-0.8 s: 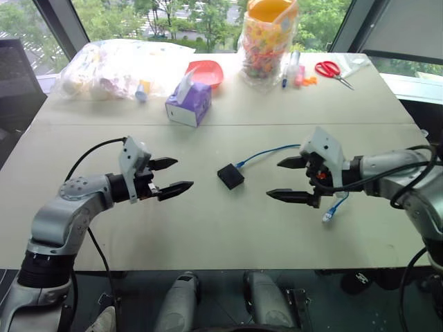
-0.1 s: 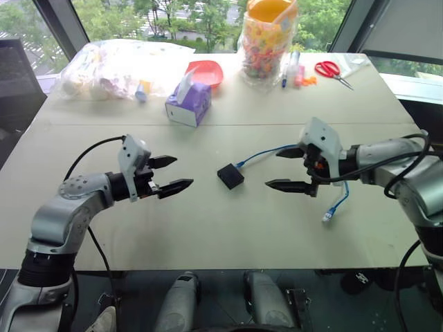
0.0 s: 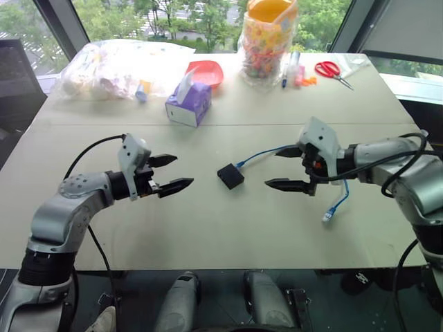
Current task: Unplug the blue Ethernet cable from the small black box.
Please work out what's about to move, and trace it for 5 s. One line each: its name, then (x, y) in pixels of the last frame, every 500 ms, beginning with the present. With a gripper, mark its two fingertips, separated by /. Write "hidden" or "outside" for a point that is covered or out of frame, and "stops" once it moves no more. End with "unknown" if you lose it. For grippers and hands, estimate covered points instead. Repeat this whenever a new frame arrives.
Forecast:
small black box: (230, 176) (229, 176) (225, 176) (214, 171) (223, 161) (222, 148) (215, 147) (211, 156) (207, 164) (209, 167) (206, 171)
blue Ethernet cable: (313, 156) (311, 155) (307, 154) (300, 154) (307, 156) (307, 152) (303, 149) (301, 156) (299, 164) stops
left gripper: (178, 158)/(194, 179) (179, 158)/(195, 180) (181, 164)/(198, 187) (179, 163)/(197, 186) (188, 155)/(205, 175) (207, 144)/(220, 161) (217, 143)/(224, 156) (216, 151)/(217, 161) (213, 160)/(213, 171) (215, 163)/(214, 174) (212, 166)/(211, 178)
right gripper: (275, 154)/(264, 183) (268, 145)/(260, 174) (248, 149)/(244, 172) (232, 158)/(231, 168) (238, 151)/(238, 155) (239, 136)/(239, 142) (233, 132)/(232, 141) (229, 142)/(226, 159) (224, 155)/(220, 177) (223, 158)/(220, 173) (224, 164)/(221, 174)

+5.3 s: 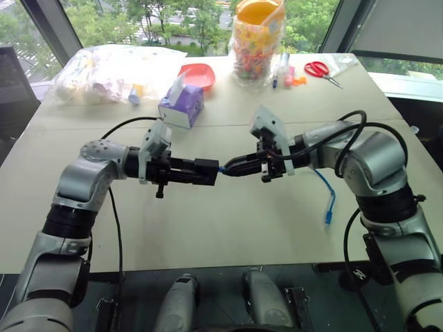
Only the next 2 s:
small black box: (206, 172) (204, 172) (198, 167) (211, 156) (217, 157)
blue Ethernet cable: (299, 165) (299, 165) (336, 165) stops
left gripper: (211, 167)/(210, 179) (210, 167)/(208, 179) (203, 163)/(203, 174) (213, 152)/(216, 161) (217, 154)/(221, 163)
right gripper: (224, 167)/(222, 172) (222, 166)/(220, 172) (256, 146)/(257, 150) (264, 141)/(257, 147) (276, 146)/(255, 158)

